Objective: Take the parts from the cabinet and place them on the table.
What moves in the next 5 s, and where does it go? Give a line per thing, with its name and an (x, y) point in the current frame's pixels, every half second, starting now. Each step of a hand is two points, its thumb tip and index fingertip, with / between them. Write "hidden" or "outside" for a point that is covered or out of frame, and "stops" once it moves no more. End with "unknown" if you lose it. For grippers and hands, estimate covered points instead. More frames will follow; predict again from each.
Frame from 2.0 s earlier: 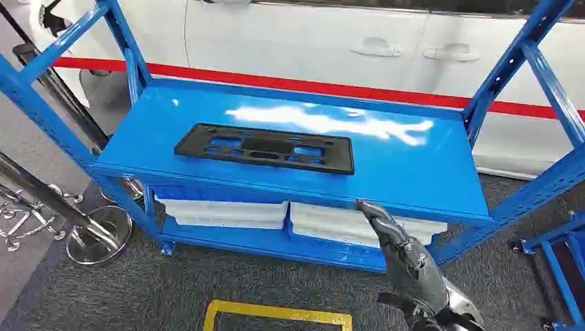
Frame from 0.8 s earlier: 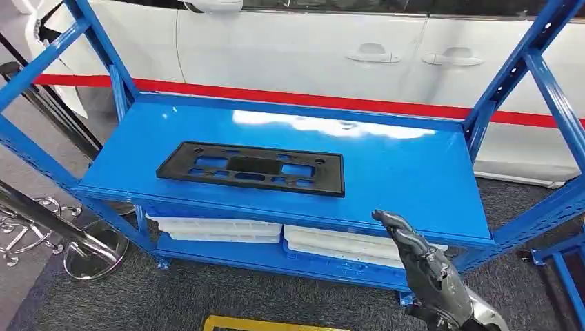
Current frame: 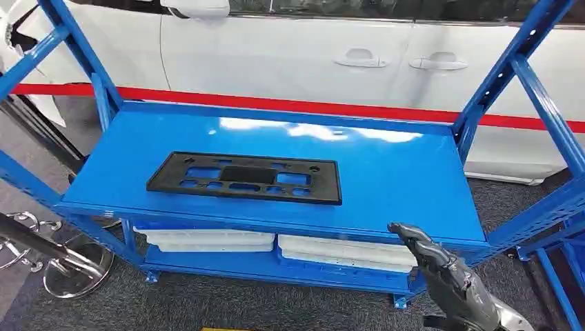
black license plate holder: (248, 178) (210, 191) (187, 201) (159, 220) (157, 217) (163, 210) (170, 208) (177, 206) (205, 199) (239, 191) (272, 187)
right robot hand: (424, 321)/(388, 227) (432, 323)/(390, 228) (428, 320)/(390, 225) (429, 322)/(392, 227) (347, 304)/(292, 231) (284, 292)/(215, 236) (280, 294)/(210, 240) (276, 296)/(205, 243) (271, 297)/(200, 246) (267, 298)/(196, 248) (229, 247)/(209, 183)

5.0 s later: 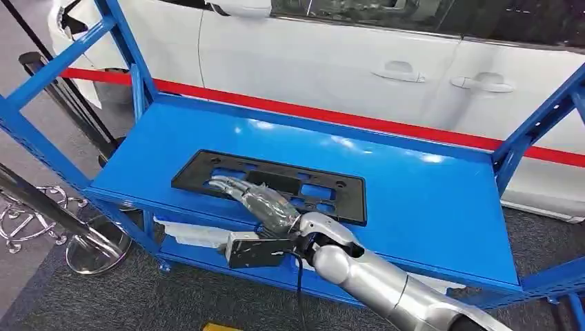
right robot hand: (229, 247)/(209, 183) (255, 234)/(240, 176) (273, 240)/(252, 187) (273, 240)/(250, 187) (268, 232)/(248, 178) (262, 222)/(246, 166) (262, 217)/(245, 162) (265, 218)/(244, 166) (266, 217)/(243, 168) (271, 213)/(251, 177) (273, 209)/(261, 189)

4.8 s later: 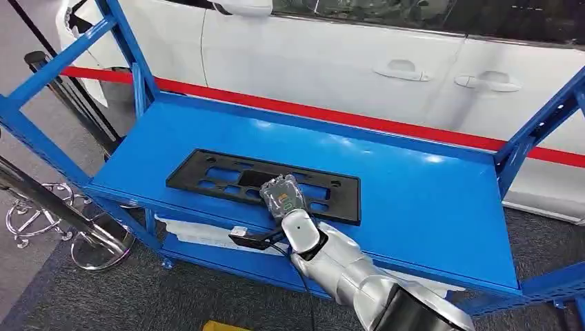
black license plate holder: (267, 187) (265, 186) (250, 105) (334, 128) (382, 155) (383, 263) (389, 293) (382, 303) (366, 318) (352, 323) (338, 327)
right robot hand: (273, 210)/(261, 189) (273, 208)/(261, 187) (277, 162)/(282, 138) (332, 198)/(353, 174) (367, 236)/(400, 213) outside outside (361, 306)/(363, 267) (357, 311)/(356, 273) (350, 320)/(344, 284) (343, 328)/(333, 294)

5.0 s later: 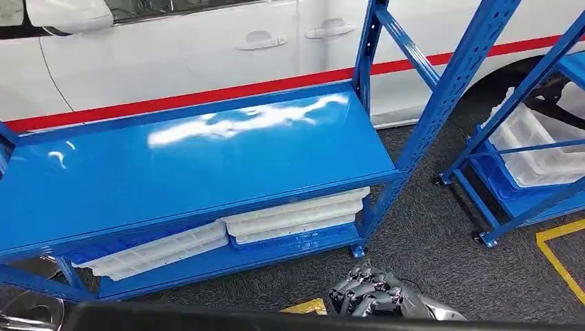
black license plate holder: (338, 327) (327, 325) (315, 323) (306, 322) (313, 324) (340, 324) (343, 323) (337, 321) (317, 317) (306, 317) (306, 319)
right robot hand: (343, 328)/(333, 294) (336, 325)/(329, 298) (330, 322)/(326, 302) (325, 321)/(324, 306) (335, 325)/(335, 307) (357, 328)/(362, 309) (360, 326)/(366, 303) (361, 322)/(366, 296) (355, 322)/(358, 299) (353, 325)/(354, 307) (355, 327)/(355, 315)

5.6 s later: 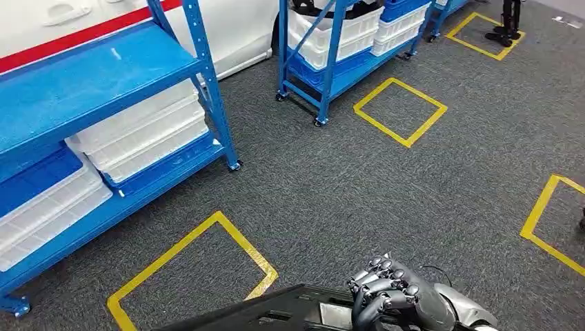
black license plate holder: (306, 322) (306, 324) (393, 283) (425, 256) (443, 242) (439, 238) (402, 265) (363, 285) (328, 273) (313, 277) (300, 302)
right robot hand: (356, 330)/(357, 324) (351, 330)/(352, 324) (375, 329)/(370, 304) outside (441, 320)/(471, 306) (434, 320)/(466, 305) (384, 318)/(388, 283) outside (338, 320)/(352, 291) (339, 326)/(348, 302) outside

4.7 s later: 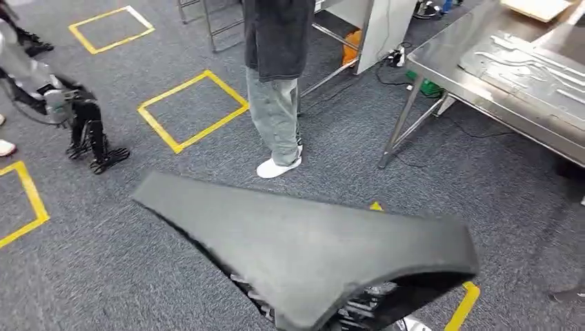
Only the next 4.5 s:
black license plate holder: (311, 288) (292, 311) (229, 326) (236, 326) (259, 322) (286, 317) (302, 320) (304, 317) (306, 313) (309, 311)
right robot hand: (340, 329)/(345, 309) outside (306, 330)/(298, 298) (314, 330)/(305, 303) outside outside outside outside outside outside

